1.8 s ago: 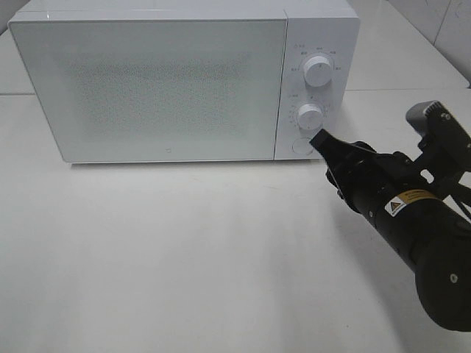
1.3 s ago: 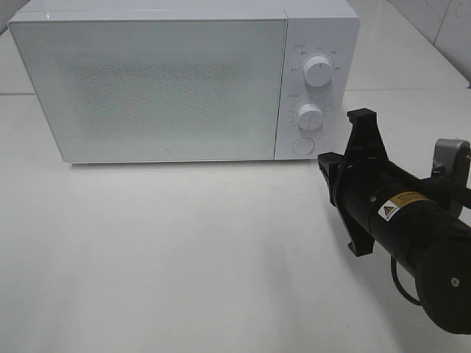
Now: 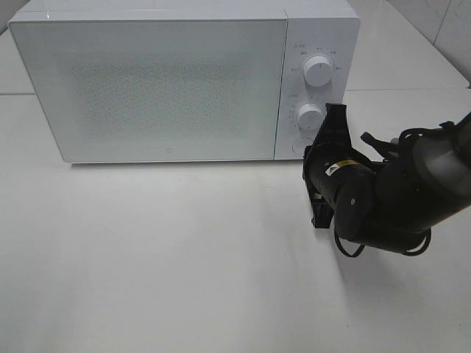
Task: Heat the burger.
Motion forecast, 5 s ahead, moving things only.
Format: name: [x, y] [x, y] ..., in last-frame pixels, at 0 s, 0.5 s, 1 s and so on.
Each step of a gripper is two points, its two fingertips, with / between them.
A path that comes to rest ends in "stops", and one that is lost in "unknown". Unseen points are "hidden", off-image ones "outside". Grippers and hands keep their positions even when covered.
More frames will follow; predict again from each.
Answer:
white microwave door: [153, 90] [153, 90] [153, 90] [153, 90] [143, 118] [107, 144] [70, 160] [59, 165] stops
right gripper: [310, 155]/[310, 150] [307, 152]/[307, 147] [304, 149]/[304, 145] [302, 148]/[302, 143] [301, 148]/[301, 144] [300, 149]/[300, 144] [301, 148]/[301, 144] [299, 150]/[299, 145] [292, 154]/[290, 149] [279, 173]/[278, 169] [308, 227]/[315, 224]

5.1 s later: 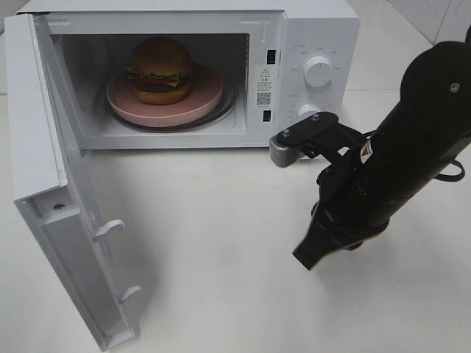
right gripper: [322, 235]/[331, 231] [342, 215]/[325, 212] [346, 192]/[317, 195] [316, 177]/[289, 177] [271, 169]/[249, 165] [241, 164]/[224, 160] [219, 159]/[207, 154] [204, 152]/[196, 141] [194, 143]/[190, 125] [191, 140]/[188, 121] [182, 136]/[182, 115]

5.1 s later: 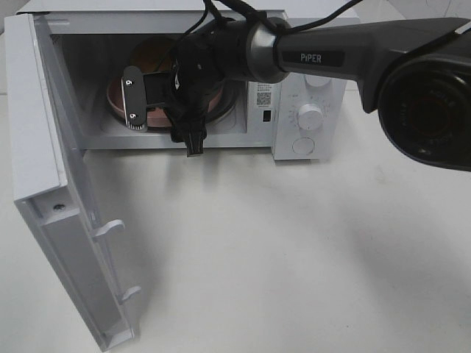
pink plate: [165, 94] [166, 95] [166, 100] [167, 107] [171, 118] [193, 129] [227, 140] [283, 163] [360, 186] [411, 193] hidden
burger: [160, 71] [161, 71] [161, 75] [161, 82] [164, 91] [183, 100] [214, 106] [269, 124] [347, 143] [400, 149] hidden
right gripper: [180, 135]/[180, 114] [180, 126]/[180, 120] [178, 132]/[178, 125] [183, 141]/[183, 134] [196, 153]/[196, 147] [229, 166]/[229, 159] [273, 181]/[273, 174] [328, 215]/[327, 208] [392, 249]/[389, 243] [435, 257]/[433, 251] outside

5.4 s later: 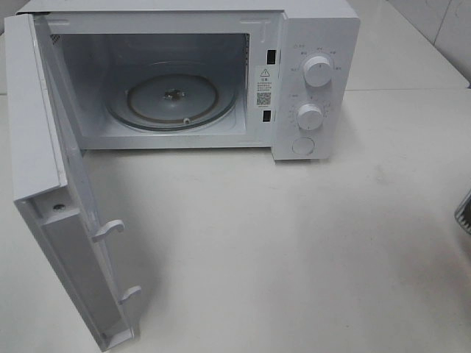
right gripper: outside outside outside outside [460, 276]/[469, 266] [442, 259]/[450, 247] [431, 237]/[423, 222] outside outside outside outside

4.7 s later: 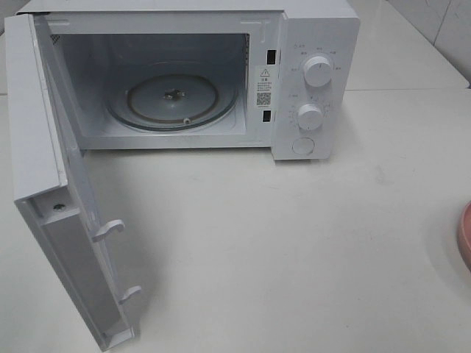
white microwave door: [59, 165] [59, 165] [59, 165] [59, 165] [59, 165] [59, 165] [59, 165] [59, 165] [59, 165] [60, 165] [132, 135]
left gripper: outside outside outside outside outside outside outside outside outside [22, 172]/[21, 133] [90, 162]/[89, 126]

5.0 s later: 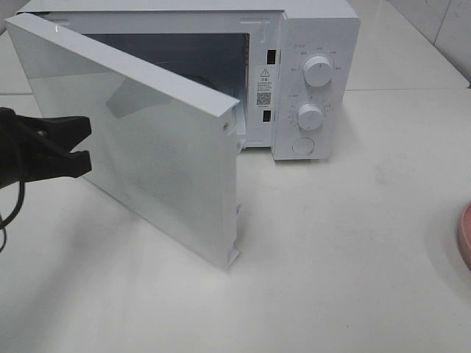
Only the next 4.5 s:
white microwave door: [132, 135] [153, 98] [153, 93] stops
left gripper: [90, 162]/[89, 126] [180, 127]/[163, 101] [237, 99]/[211, 78] [269, 91]/[240, 74] [270, 127]/[241, 112] [251, 193]/[223, 181] [207, 234]/[169, 222] [121, 199]/[49, 180] outside outside

